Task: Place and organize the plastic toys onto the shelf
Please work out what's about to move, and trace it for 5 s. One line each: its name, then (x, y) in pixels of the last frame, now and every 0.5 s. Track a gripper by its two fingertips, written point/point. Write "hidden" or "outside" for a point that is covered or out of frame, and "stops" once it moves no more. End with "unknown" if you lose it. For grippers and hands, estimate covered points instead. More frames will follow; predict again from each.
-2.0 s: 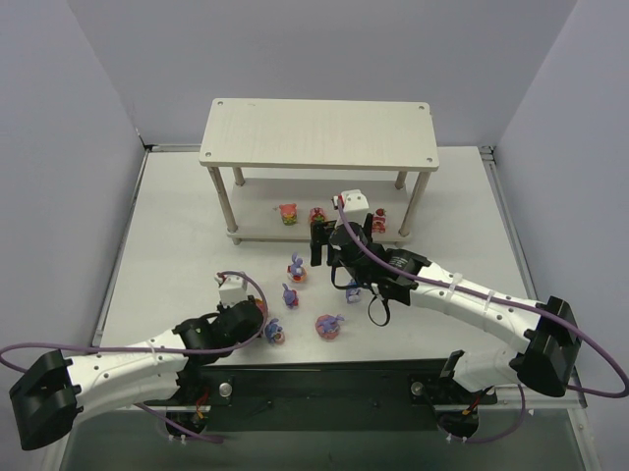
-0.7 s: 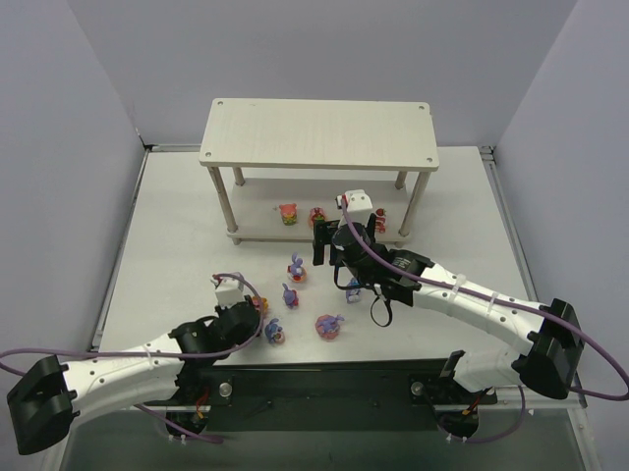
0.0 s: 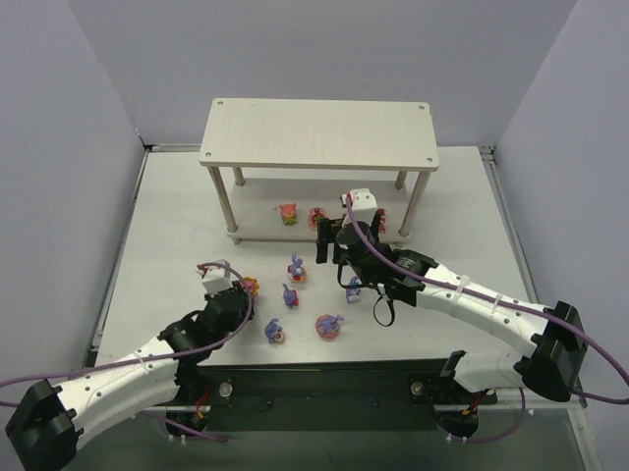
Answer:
orange flower toy with pink face: (250, 287) (257, 253) (266, 225) (265, 221) (264, 217) stops
robot's left gripper: (243, 301)/(253, 299) (252, 265)/(261, 263) (260, 238)/(269, 237) (259, 230)/(268, 228) (259, 229)/(268, 227) (260, 225)/(268, 223) (260, 225)/(268, 223) (260, 224)/(268, 222) (257, 224)/(270, 220) (256, 223)/(270, 219) (249, 221)/(265, 216)
robot's right gripper: (318, 240)/(346, 237) (326, 238)/(355, 235) (335, 233)/(363, 232) (340, 232)/(368, 231) stops

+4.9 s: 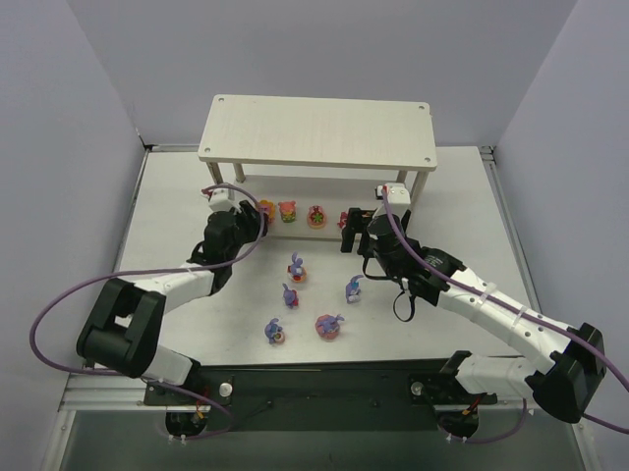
robot's left gripper: (252, 219)/(267, 214) (237, 234)/(262, 227) (224, 250)/(250, 243) (229, 255)/(255, 249) (230, 257)/(255, 251) (229, 257)/(255, 251) (229, 257)/(255, 251) (229, 257)/(255, 252) (235, 256)/(260, 253) (249, 256)/(273, 258) (248, 255)/(272, 257)
robot's right gripper: (344, 230)/(372, 231) (344, 241)/(372, 240) (349, 283)/(376, 279) (341, 289)/(365, 284) (342, 292)/(362, 287) (338, 293)/(355, 287) (342, 291)/(355, 286) (347, 290)/(356, 287) (343, 272)/(354, 270) (348, 235)/(360, 234) (375, 193)/(388, 195)

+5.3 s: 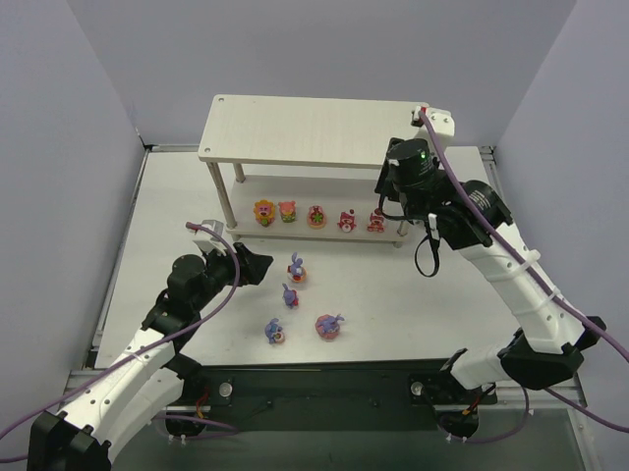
robot's right gripper: (385, 172)/(398, 175) (392, 149)/(406, 152) (399, 141)/(412, 145) (400, 136)/(412, 141) (399, 134)/(411, 139) (395, 132)/(408, 137) (392, 134)/(408, 140) (384, 134)/(410, 142) (392, 148)/(418, 155) (406, 156)/(406, 156) (402, 155)/(402, 155)

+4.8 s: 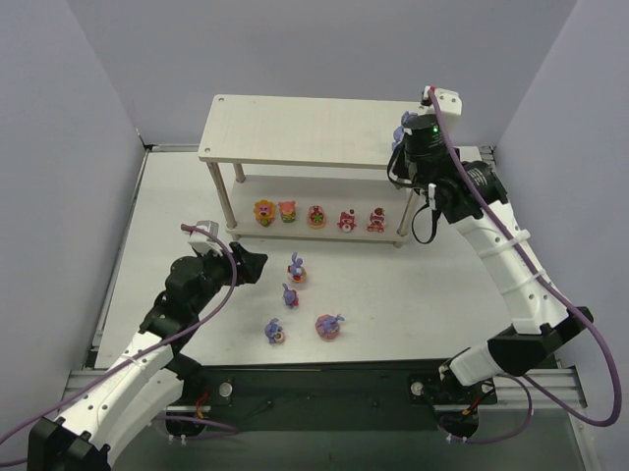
purple bunny on round pink base: (328, 327) (328, 327) (328, 327) (328, 327) (328, 327) (328, 327) (328, 327) hidden (330, 324) hidden (349, 215)
robot's right gripper: (403, 154)/(403, 154) (400, 153)/(400, 153) (394, 149)/(394, 149) (397, 155)/(409, 158) (381, 228)/(410, 229) (331, 287)/(357, 275) (322, 336)/(346, 316) (320, 331)/(341, 320) (324, 321)/(332, 318) (321, 303)/(331, 299) (340, 222)/(352, 220)

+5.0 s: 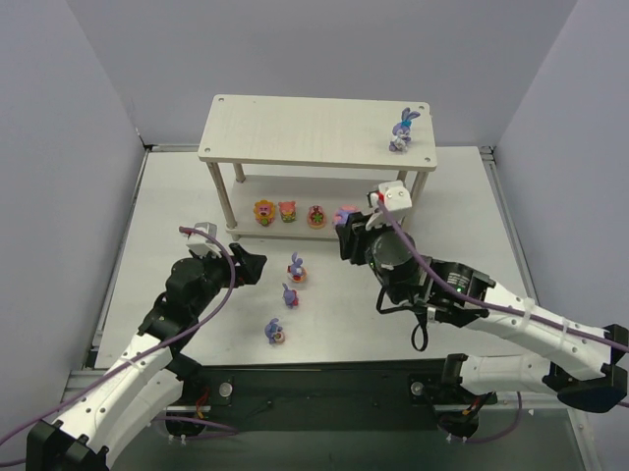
purple bunny on round pink base: (347, 218) (357, 183) (355, 153) (357, 146) (354, 144) (356, 142) stops
robot's right gripper: (338, 226)/(350, 223) (347, 187)/(359, 185) (347, 154)/(360, 152) (350, 144)/(361, 144) (348, 139)/(359, 139) (349, 138)/(360, 140) (345, 136)/(363, 139) (343, 133)/(364, 135) (357, 148)/(383, 149) (320, 249)/(340, 236) (293, 317)/(309, 300)

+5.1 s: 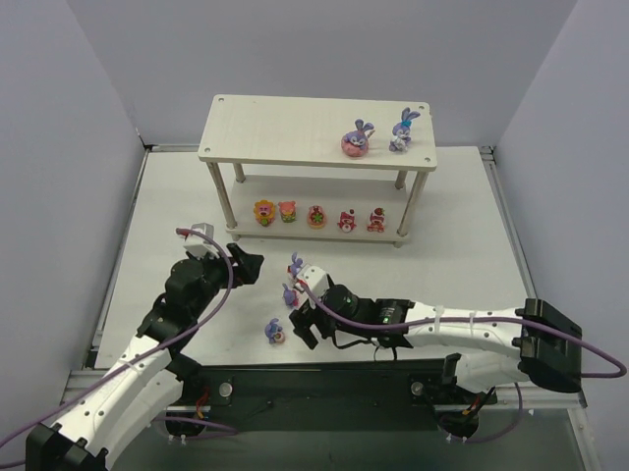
purple bunny with small cake: (274, 332) (274, 332) (274, 332) (273, 328) (273, 321) (273, 311) (274, 280) hidden hidden hidden hidden
robot's left gripper: (234, 258)/(262, 256) (227, 252)/(256, 250) (223, 253)/(251, 251) (222, 253)/(251, 251) (222, 253)/(251, 251) (219, 253)/(248, 250) (206, 254)/(235, 248) stops
robot's right gripper: (293, 331)/(310, 309) (281, 353)/(295, 329) (271, 346)/(284, 327) (273, 336)/(278, 329) (272, 335)/(277, 329) (276, 326)/(282, 320) (275, 287)/(282, 282) (306, 198)/(315, 195) (306, 156)/(316, 154) (307, 150)/(316, 149) (313, 146)/(322, 146)

